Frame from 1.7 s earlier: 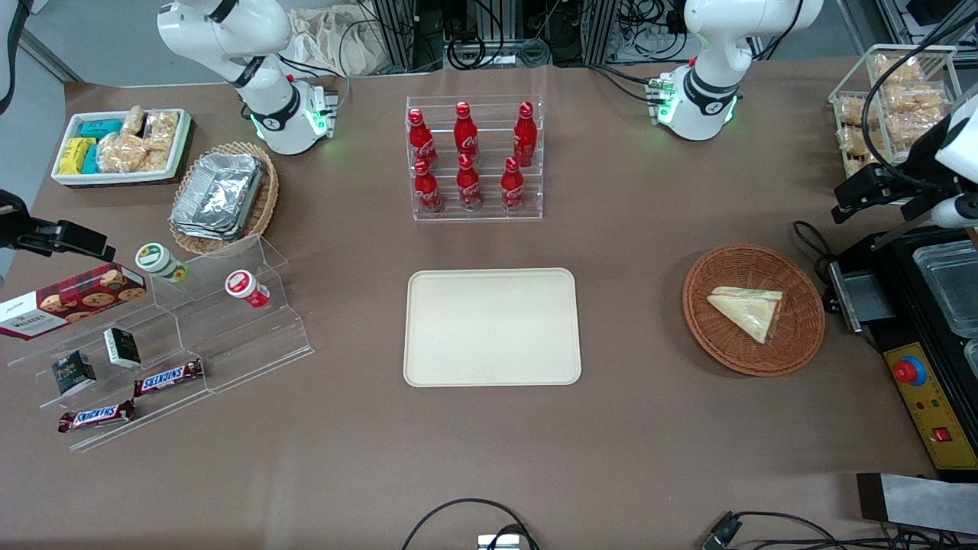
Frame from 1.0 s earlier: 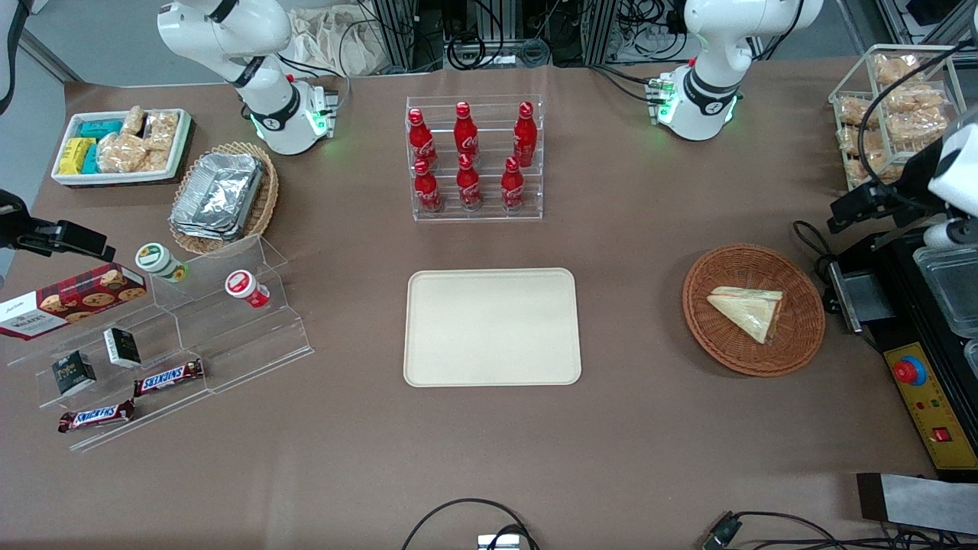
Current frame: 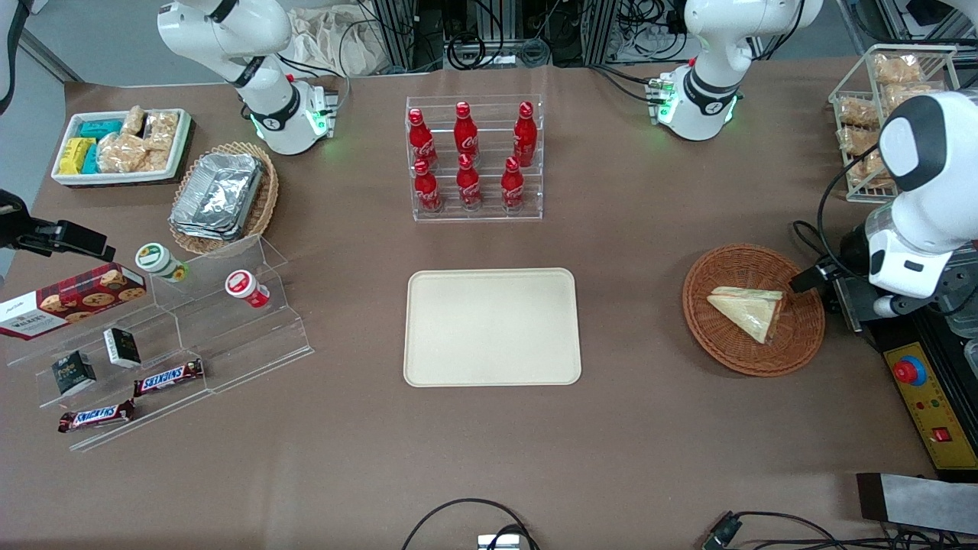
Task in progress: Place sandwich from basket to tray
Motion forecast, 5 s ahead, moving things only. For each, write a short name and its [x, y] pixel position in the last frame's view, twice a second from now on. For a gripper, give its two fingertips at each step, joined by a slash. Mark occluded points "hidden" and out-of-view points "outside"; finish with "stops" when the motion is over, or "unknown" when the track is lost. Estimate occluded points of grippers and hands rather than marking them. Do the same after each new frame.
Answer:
gripper: [794, 287]/[835, 267] [781, 289]/[818, 268] [772, 292]/[806, 271] [767, 299]/[798, 278] [762, 309]/[790, 287] [760, 317]/[785, 293] [754, 319]/[777, 295] [754, 315]/[767, 301] [755, 311]/[761, 306] [775, 305]/[781, 302] [752, 304]/[759, 302]

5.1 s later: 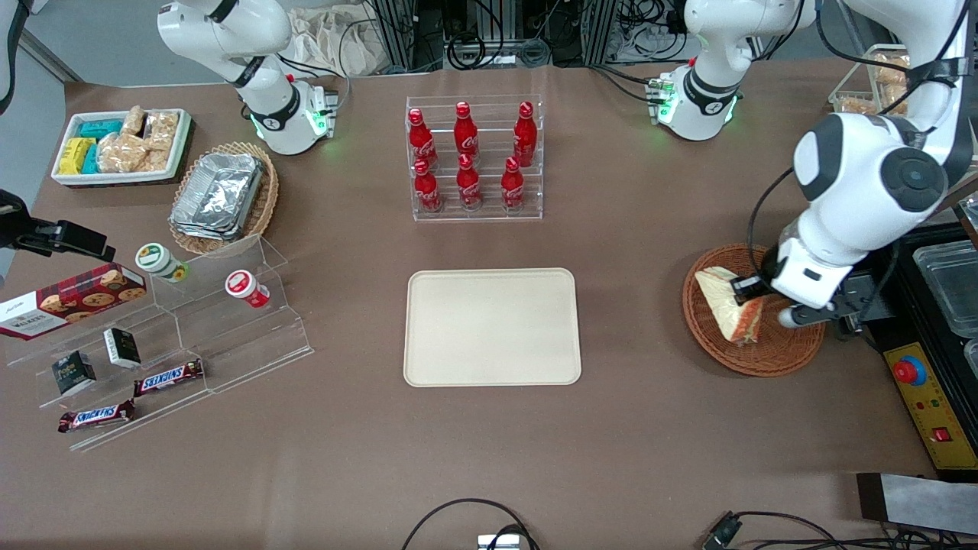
wrapped triangular sandwich: [729, 304] [677, 292] [633, 294] [599, 304] [580, 310] [567, 313] [554, 315] [545, 314] stops
gripper: [738, 301]/[745, 299] [681, 284]/[689, 284] [631, 284]/[639, 284] [597, 295]/[605, 295] [565, 301]/[572, 301] [555, 307]/[561, 307] [552, 312]/[558, 312] [543, 310]/[550, 311] [538, 309]/[544, 309] [540, 311]/[547, 312] [532, 313]/[556, 313]

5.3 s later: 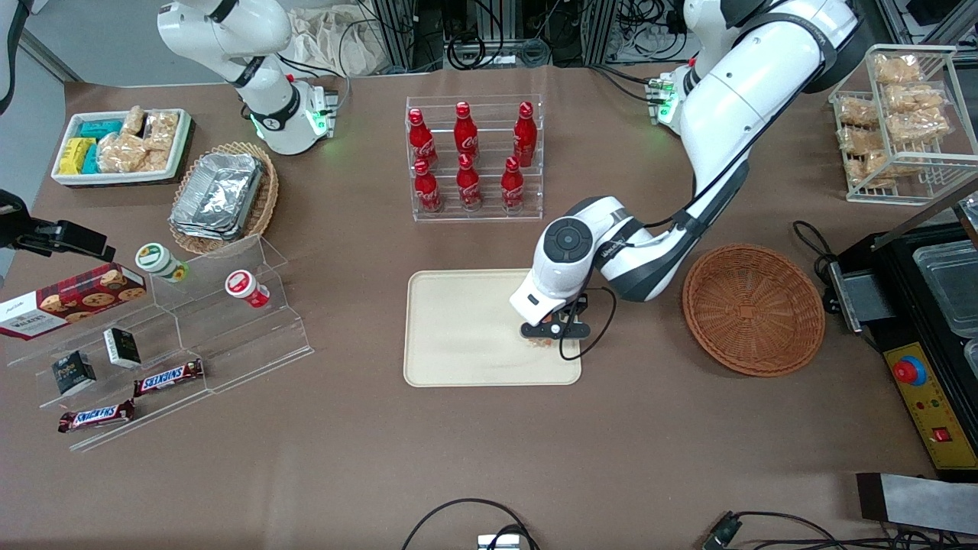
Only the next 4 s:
gripper: [532, 315]/[561, 316] [539, 330]/[578, 327] [563, 350]/[607, 343] [620, 370]/[666, 355] [658, 375]/[704, 355] [683, 376]/[730, 355] [746, 357]/[798, 340] [784, 316]/[841, 305] [825, 256]/[889, 250]

